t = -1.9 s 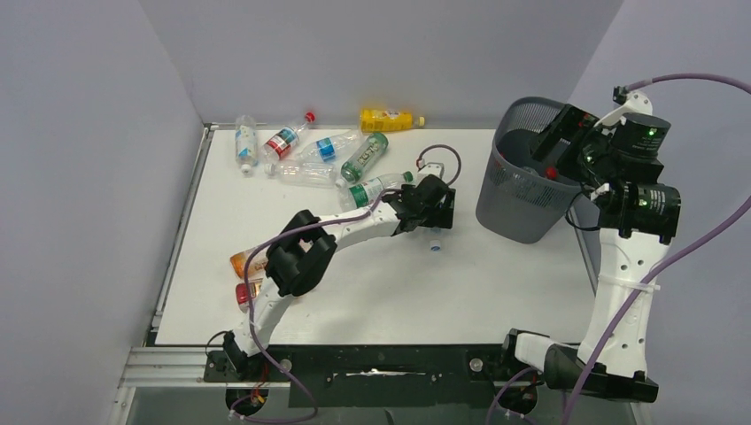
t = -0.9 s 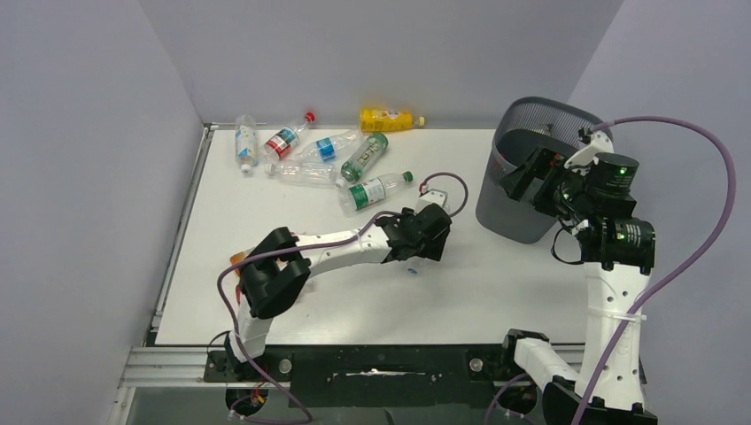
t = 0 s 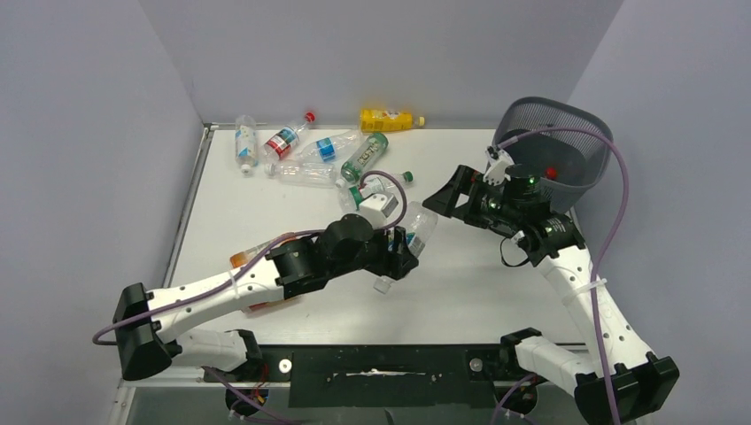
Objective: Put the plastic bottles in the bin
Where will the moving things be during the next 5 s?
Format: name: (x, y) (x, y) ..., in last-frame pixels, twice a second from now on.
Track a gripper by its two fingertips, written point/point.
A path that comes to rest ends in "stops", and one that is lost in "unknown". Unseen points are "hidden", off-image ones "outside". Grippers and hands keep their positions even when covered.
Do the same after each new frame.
clear bottle with blue-green label: (407, 244) (410, 245) (419, 238) (453, 190) (503, 149) (563, 139) (549, 147) (534, 160) hidden hidden hidden
robot's left gripper: (397, 253)/(416, 261) (401, 256)/(419, 264) (403, 250)/(421, 259) (391, 234)/(419, 247) (344, 212)/(375, 219) (311, 213)/(343, 212) (291, 219)/(322, 214) (265, 224)/(296, 213) (258, 244)/(288, 226) (286, 217)/(316, 207) (333, 181)/(363, 190)
robot's right gripper: (424, 203)/(448, 211) (403, 211)/(426, 219) (405, 219)/(421, 225) (426, 180)/(448, 185) (508, 106)/(534, 116) (585, 102)/(609, 118) (583, 97)/(610, 119) (579, 99)/(609, 122) (498, 123)/(531, 136) (446, 159)/(479, 165) (442, 173)/(477, 178)

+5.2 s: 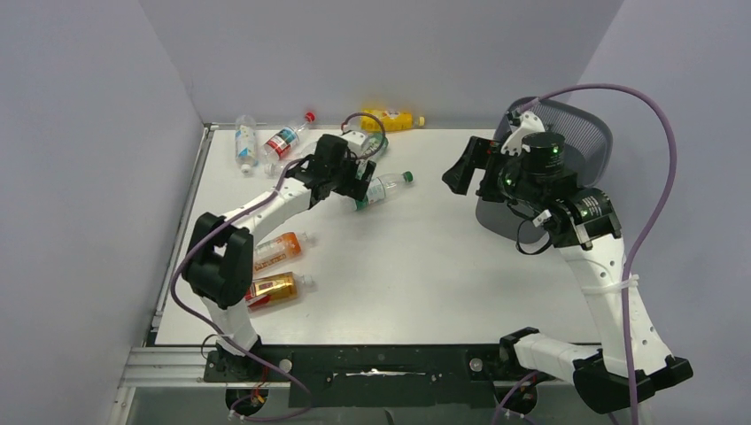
water bottle with green cap: (374, 190) (374, 190) (375, 188) (384, 176) (416, 113) (474, 95) (522, 97) (545, 147) (560, 158) (552, 158) (552, 158)
robot's left gripper: (338, 177)/(365, 189) (343, 186)/(367, 201) (349, 196)/(367, 207) (358, 191)/(373, 200) (385, 136)/(401, 143) (448, 112)/(460, 115) (511, 120)/(517, 120) (518, 133)/(530, 129) (499, 136)/(516, 134) (410, 117)/(436, 117) (321, 185)/(350, 176)
robot's right gripper: (444, 176)/(479, 181) (443, 184)/(478, 189) (443, 187)/(477, 192) (447, 187)/(481, 192) (479, 173)/(515, 181) (504, 168)/(538, 175) (517, 171)/(552, 175) (517, 175)/(552, 179) (508, 176)/(542, 181) (486, 175)/(520, 179) (453, 180)/(484, 184)

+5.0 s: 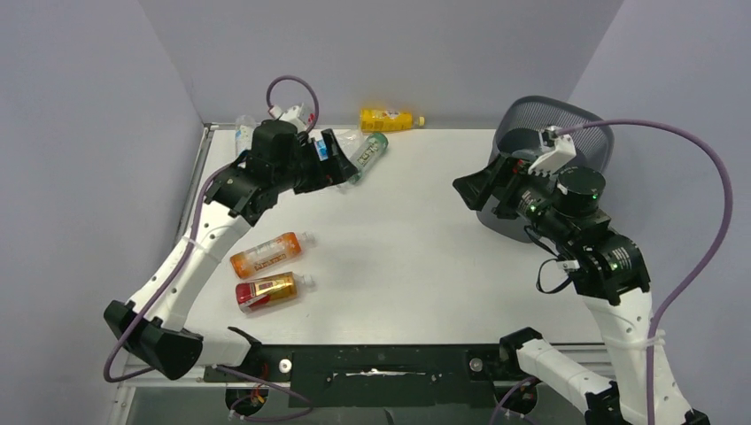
orange drink bottle: (271, 254) (271, 254) (271, 254) (271, 254) (271, 254) (271, 254) (273, 245) (320, 212) (356, 206) (388, 207) (401, 206)
robot's left gripper: (326, 178)/(354, 170) (290, 222)/(315, 203) (279, 236)/(304, 213) (259, 261)/(273, 231) (255, 266)/(262, 236) (255, 269)/(261, 243) (259, 255)/(265, 239) (306, 215)/(315, 201) (361, 198)/(374, 187) (375, 203)/(389, 192) (389, 199)/(404, 190)
robot's right gripper: (455, 180)/(486, 184) (437, 193)/(466, 196) (424, 206)/(453, 208) (418, 212)/(447, 213) (416, 215)/(444, 216) (415, 223)/(443, 224) (413, 224)/(442, 225) (398, 223)/(426, 224) (377, 226)/(406, 222) (388, 222)/(421, 217) (395, 223)/(416, 219)

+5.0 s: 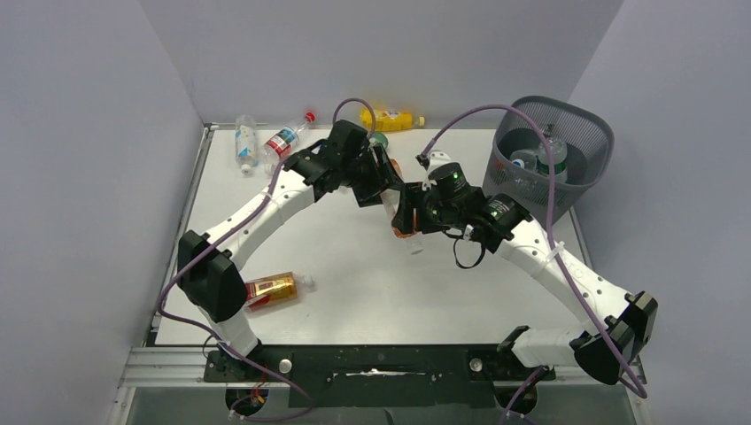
orange drink bottle: (401, 205) (406, 202) (451, 155) (555, 108) (553, 101) (541, 131) (539, 141) stops
robot's left gripper: (390, 199)/(405, 190) (386, 195)/(410, 182) (338, 166)/(359, 151) (335, 185)/(355, 172) (331, 183)/(350, 170) (326, 181)/(344, 167) (293, 177)/(310, 160) (278, 204)/(295, 183) (270, 208)/(288, 186) stops
robot's right gripper: (397, 223)/(415, 220) (405, 221)/(421, 218) (448, 174)/(467, 175) (541, 126)/(562, 132) (539, 115)/(568, 124) (526, 117)/(562, 128) (402, 200)/(430, 191) (335, 262)/(352, 237) (320, 286)/(323, 255) (312, 294)/(310, 264) (309, 293)/(307, 268)

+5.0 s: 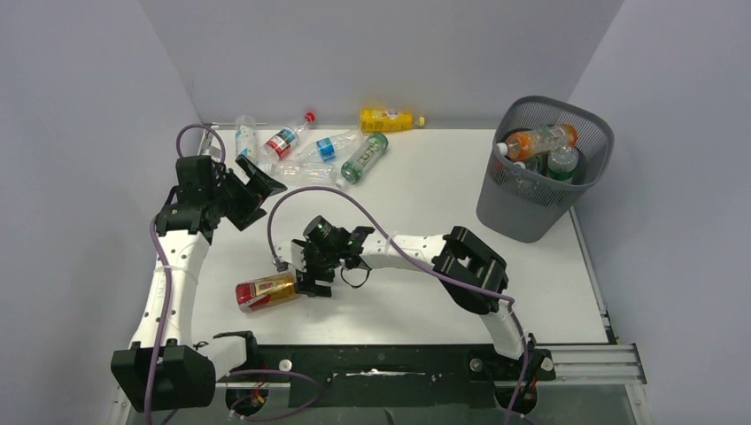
red and gold bottle: (272, 290) (272, 289) (283, 279) (322, 238) (373, 156) (499, 95) (547, 138) hidden (556, 144) stops
robot's left gripper: (265, 210)/(284, 188) (265, 210)/(283, 188) (265, 210)/(283, 188) (261, 203)/(279, 181) (259, 200)/(276, 178) (260, 199)/(277, 177) (263, 201)/(278, 179) (269, 197)/(284, 177) (305, 182)/(330, 171) (341, 162)/(370, 163) (333, 165)/(360, 172)
robot's right gripper: (309, 293)/(307, 268) (304, 288)/(303, 272) (315, 288)/(315, 279) (351, 263)/(354, 254) (399, 197)/(408, 191) (503, 120)/(518, 119) (556, 148)/(572, 151) (511, 134)/(552, 140) (435, 149)/(469, 146) (417, 180)/(450, 177) (421, 186)/(454, 184)

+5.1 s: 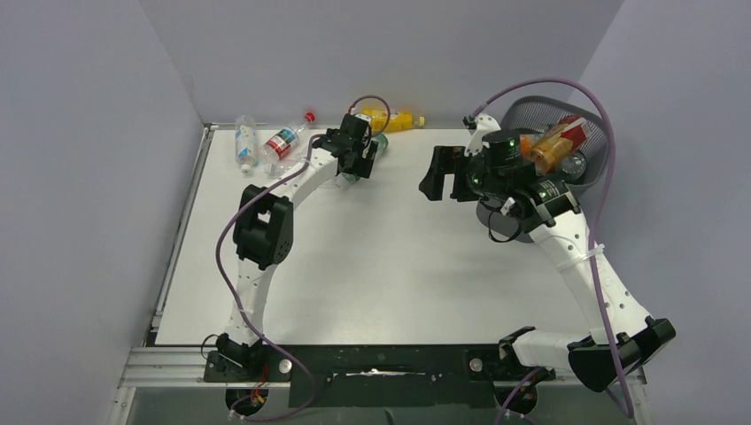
green tea bottle: (363, 158) (365, 158) (365, 154) (386, 102) (456, 83) (512, 90) (528, 92) (525, 100) (525, 115) (527, 127) (528, 134)
robot's left gripper: (333, 163)/(360, 171) (338, 171)/(362, 179) (343, 168)/(361, 173) (366, 125)/(387, 127) (437, 111)/(457, 109) (503, 130)/(519, 126) (519, 121)/(533, 117) (517, 131)/(530, 125) (512, 146)/(530, 135) (507, 149)/(525, 137) (460, 135)/(481, 124)
robot's right gripper: (421, 186)/(454, 184) (423, 190)/(456, 188) (428, 194)/(462, 192) (461, 181)/(499, 182) (502, 180)/(539, 184) (517, 187)/(553, 190) (523, 192)/(558, 194) (509, 195)/(544, 197) (506, 193)/(540, 196) (502, 194)/(536, 196) (497, 193)/(531, 194)

